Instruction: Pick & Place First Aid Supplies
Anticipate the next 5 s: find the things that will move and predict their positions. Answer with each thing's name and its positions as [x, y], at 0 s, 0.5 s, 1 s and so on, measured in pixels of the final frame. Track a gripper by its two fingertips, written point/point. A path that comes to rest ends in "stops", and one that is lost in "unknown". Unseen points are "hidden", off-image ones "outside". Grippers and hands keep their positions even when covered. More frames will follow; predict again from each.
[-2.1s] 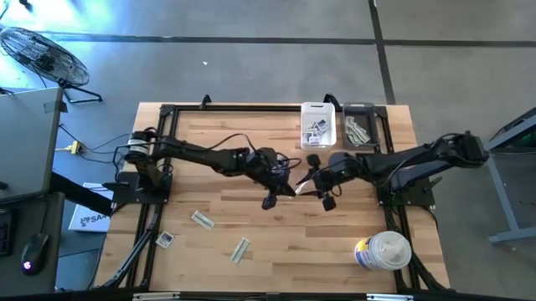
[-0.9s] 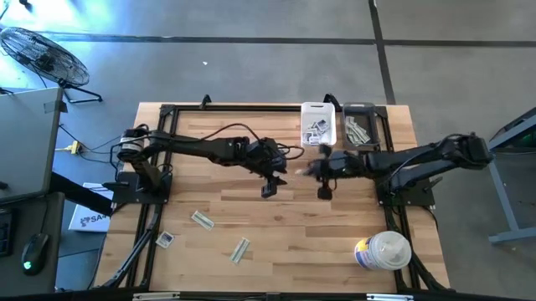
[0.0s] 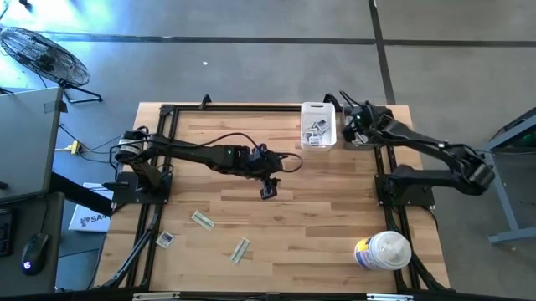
robot's left gripper: [277, 166]/[280, 178] [277, 167]/[280, 179] [277, 167]/[280, 179] [263, 168]/[267, 180] [221, 199]/[228, 208] [211, 219]/[220, 227] [212, 223]/[220, 229] [219, 224]/[219, 225] [240, 222]/[240, 222] [227, 224]/[227, 225] [216, 219]/[220, 221]
robot's right gripper: [360, 121]/[360, 121] [358, 126]/[359, 126] [352, 127]/[357, 124] [334, 128]/[339, 124] [305, 156]/[306, 149] [301, 162]/[301, 156] [301, 163]/[302, 156] [301, 163]/[302, 156] [301, 178]/[300, 171] stops

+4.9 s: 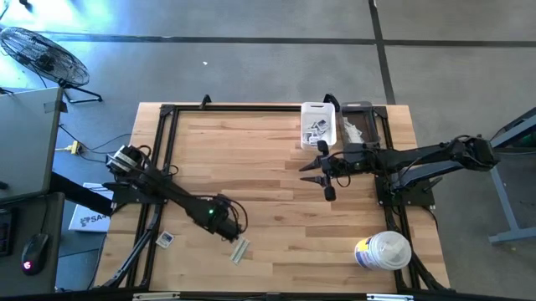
wrapped adhesive bandage: hidden hidden hidden hidden hidden [290, 184] [295, 178] [301, 171] [329, 142] hidden hidden
robot's left gripper: [216, 218]/[220, 220] [217, 219]/[221, 221] [221, 220]/[224, 222] [222, 218]/[222, 218] [258, 198]/[258, 198] [278, 192]/[278, 192] [285, 189]/[285, 189] [285, 186]/[286, 188] [272, 163]/[275, 173] stops
robot's right gripper: [300, 179]/[299, 171] [300, 178]/[299, 171] [300, 175]/[299, 168] [300, 174]/[299, 167] [294, 187]/[291, 180] [289, 190]/[286, 179] [289, 187]/[287, 180] [290, 185]/[290, 184] [342, 128]/[342, 128] [361, 127]/[361, 127] [353, 127]/[357, 125]

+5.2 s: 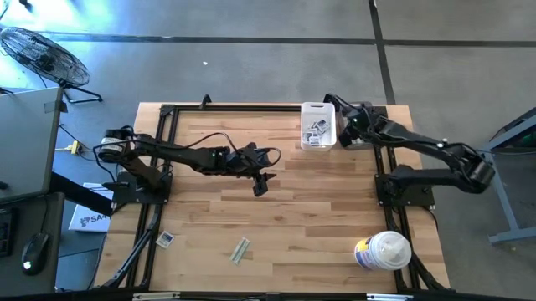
wrapped adhesive bandage: [240, 250] [240, 250] hidden hidden hidden hidden hidden [270, 187] [278, 179] [285, 171] [291, 164]
robot's left gripper: [273, 164]/[276, 174] [270, 195]/[271, 205] [258, 227]/[260, 236] [236, 247]/[242, 255] [244, 233]/[248, 241] [242, 234]/[243, 238] [247, 221]/[247, 221] [272, 172]/[272, 172] [287, 161]/[287, 161] [289, 157]/[289, 157] [278, 148]/[283, 156]
robot's right gripper: [350, 127]/[355, 125] [324, 132]/[326, 128] [311, 160]/[311, 155] [310, 163]/[310, 158] [309, 159]/[309, 154] [309, 159]/[309, 154] [300, 176]/[299, 171] [288, 175]/[288, 169] [287, 172]/[287, 162] [287, 171]/[287, 170] [292, 168]/[292, 168]

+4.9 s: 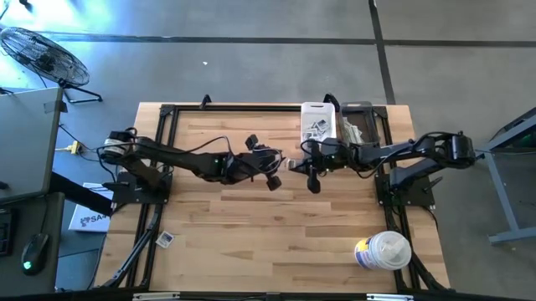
wrapped adhesive bandage: [291, 164] hidden hidden hidden hidden [353, 131] [353, 131] hidden hidden [353, 131] [353, 131]
robot's left gripper: [282, 150]/[285, 155] [266, 149]/[271, 157] [267, 151]/[272, 159] [267, 152]/[272, 161] [267, 152]/[272, 161] [267, 152]/[272, 160] [261, 157]/[266, 166] [216, 211]/[220, 220] [179, 246]/[186, 252] [170, 242]/[178, 248] [168, 244]/[176, 249]
robot's right gripper: [290, 170]/[290, 169] [334, 133]/[334, 133] [359, 121]/[359, 121] [354, 135]/[354, 135] [354, 133]/[358, 131] [353, 124]/[357, 122] [347, 127]/[350, 125] [297, 132]/[298, 127] [282, 144]/[282, 139] stops

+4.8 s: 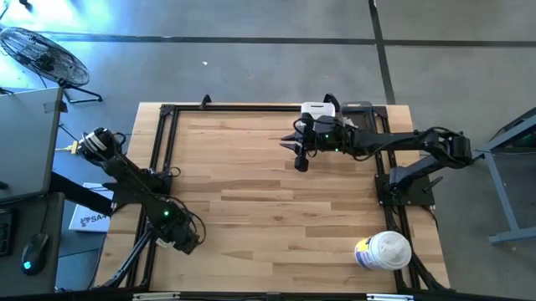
square alcohol wipe packet: [165, 240] hidden hidden hidden hidden hidden [231, 210] [247, 173] [257, 150] [263, 154] [270, 162]
robot's left gripper: [170, 242]/[177, 247] [179, 243]/[186, 249] [217, 223]/[220, 231] [209, 216]/[215, 221] [209, 216]/[216, 220] [214, 216]/[216, 217] [223, 212]/[223, 212] [242, 173]/[242, 173] [250, 150]/[250, 150] [263, 157]/[263, 157] [265, 164]/[265, 164]
robot's right gripper: [280, 144]/[281, 140] [281, 145]/[282, 141] [280, 141]/[280, 137] [280, 142]/[281, 138] [280, 142]/[281, 138] [280, 142]/[281, 138] [280, 144]/[281, 140] [277, 164]/[277, 160] [275, 161]/[276, 153] [267, 158]/[267, 151] [272, 166]/[271, 158]

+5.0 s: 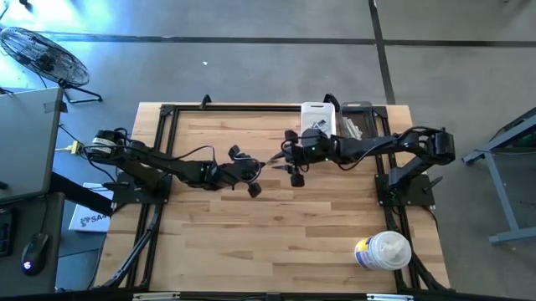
square alcohol wipe packet: [270, 162] [272, 166] [272, 166] [272, 167] [278, 159] hidden hidden hidden hidden hidden [319, 135]
robot's left gripper: [265, 164]/[265, 164] [268, 165]/[268, 165] [268, 166]/[268, 166] [268, 166]/[268, 166] [261, 163]/[265, 171] [255, 165]/[260, 176] stops
robot's right gripper: [272, 166]/[271, 158] [273, 172]/[272, 164] [273, 171]/[272, 164] [273, 167]/[273, 167] [279, 161]/[279, 161] [316, 130]/[316, 130] [311, 137]/[311, 137] [315, 127]/[315, 127] [309, 131]/[309, 131] [312, 131]/[313, 130] [318, 121]/[322, 118]

